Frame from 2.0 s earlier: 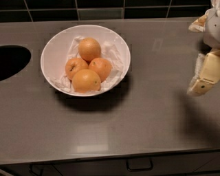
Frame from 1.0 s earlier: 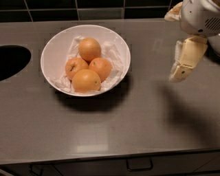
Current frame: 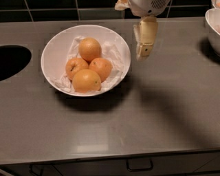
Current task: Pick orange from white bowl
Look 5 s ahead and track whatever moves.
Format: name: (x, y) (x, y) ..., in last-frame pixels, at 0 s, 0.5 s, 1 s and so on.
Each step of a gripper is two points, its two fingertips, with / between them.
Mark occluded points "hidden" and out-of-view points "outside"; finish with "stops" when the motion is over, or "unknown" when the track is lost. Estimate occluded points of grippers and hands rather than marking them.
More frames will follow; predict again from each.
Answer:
robot gripper: (115, 9)/(139, 60) (110, 7)/(136, 58) (96, 1)/(129, 50) (86, 3)/(123, 48) (77, 5)/(116, 46) (66, 9)/(109, 44) (52, 18)/(101, 42) (50, 18)/(99, 42) (51, 22)/(102, 43) (51, 25)/(105, 43) (54, 29)/(108, 44)

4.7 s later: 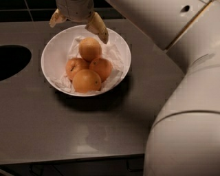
robot gripper: (52, 26)/(106, 43) (56, 30)/(109, 45) (59, 33)/(112, 47) (61, 36)/(112, 49) (62, 39)/(112, 51) (62, 41)/(112, 53) (62, 43)/(112, 54) (63, 45)/(112, 56) (63, 47)/(111, 57) (64, 50)/(111, 58) (67, 51)/(109, 58)

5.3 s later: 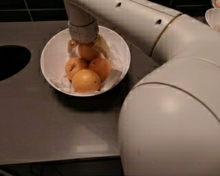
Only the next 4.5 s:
orange: (90, 49) (89, 49) (88, 49) (88, 49) (89, 46) (91, 44) (95, 45) (99, 46) (98, 42) (96, 38)
robot gripper: (69, 53)/(108, 58) (73, 54)/(104, 58) (75, 54)/(102, 57) (75, 52)/(100, 57) (75, 48)/(101, 53) (78, 45)/(104, 53) (81, 42)/(108, 55) (84, 41)/(110, 58) (82, 35)/(109, 55) (81, 30)/(107, 52)

